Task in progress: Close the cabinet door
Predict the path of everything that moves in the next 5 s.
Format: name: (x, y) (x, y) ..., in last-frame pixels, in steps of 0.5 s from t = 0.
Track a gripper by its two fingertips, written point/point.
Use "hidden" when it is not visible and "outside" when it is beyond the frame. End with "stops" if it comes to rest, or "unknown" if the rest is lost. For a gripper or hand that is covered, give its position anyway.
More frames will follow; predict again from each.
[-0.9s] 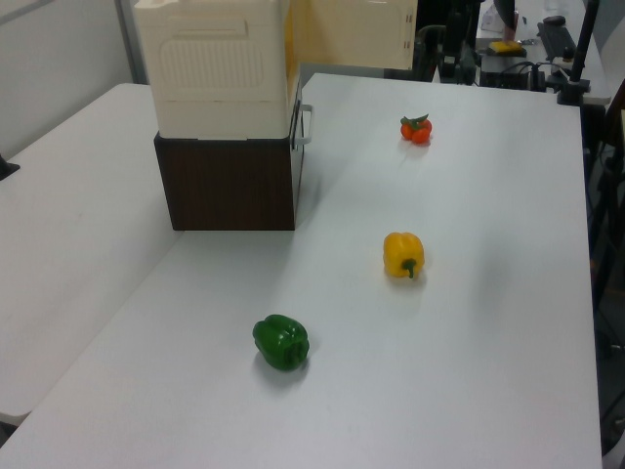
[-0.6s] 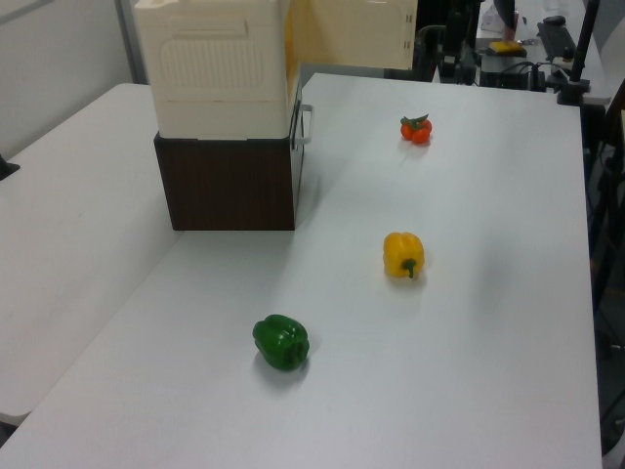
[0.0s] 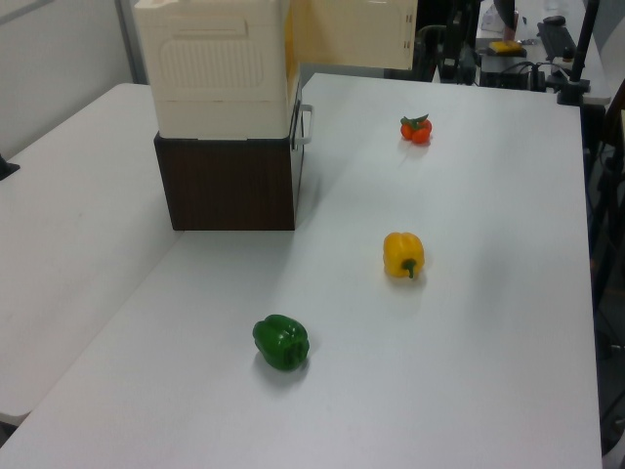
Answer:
cream cabinet door: (355, 27) (355, 27) (355, 27) (355, 27) (355, 28) (352, 31) (341, 36) (321, 43) (299, 46) (292, 46) (292, 46)
gripper: (450, 71)/(447, 79) (448, 76)/(448, 76) (439, 21)/(439, 21) outside outside (403, 15)/(403, 15) (380, 38)/(380, 38) (344, 63)/(344, 63) (302, 54)/(302, 54) (293, 52)/(293, 52) (389, 63)/(388, 65)

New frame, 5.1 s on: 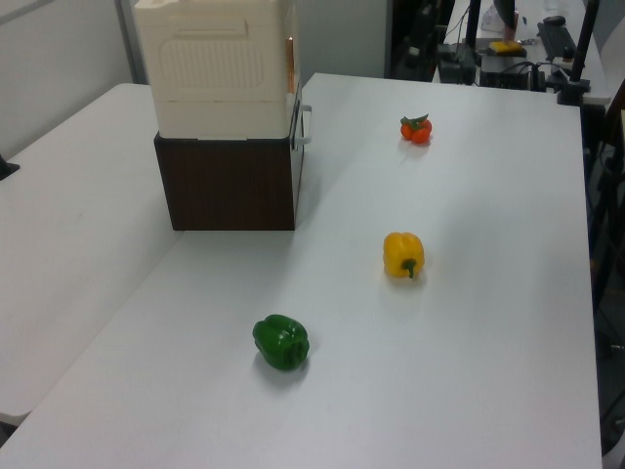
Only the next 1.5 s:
gripper: (411, 65)/(408, 68) (464, 51)/(453, 55) (475, 59)/(458, 69) (441, 70)/(429, 85)

